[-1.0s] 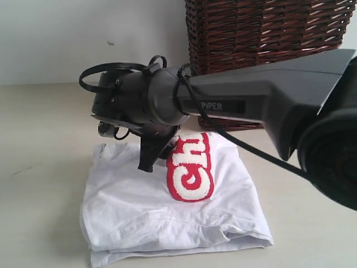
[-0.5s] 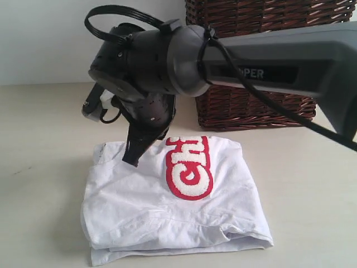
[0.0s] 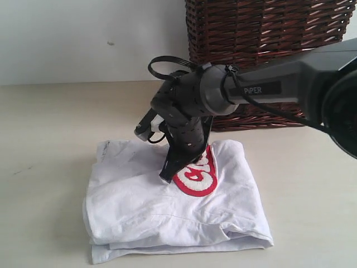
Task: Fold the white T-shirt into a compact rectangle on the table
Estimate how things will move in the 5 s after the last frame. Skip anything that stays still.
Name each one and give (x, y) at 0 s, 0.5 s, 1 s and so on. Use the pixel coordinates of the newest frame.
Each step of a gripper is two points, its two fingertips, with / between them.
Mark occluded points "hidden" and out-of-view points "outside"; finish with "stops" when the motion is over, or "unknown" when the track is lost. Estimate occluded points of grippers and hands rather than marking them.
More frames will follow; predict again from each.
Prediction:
robot's right gripper: (195, 162)/(195, 162) (162, 156)/(163, 155) (149, 209)/(149, 209) (201, 196)/(202, 196) (210, 187)/(210, 187) (231, 220)/(231, 220) (237, 92)/(237, 92) outside outside outside outside

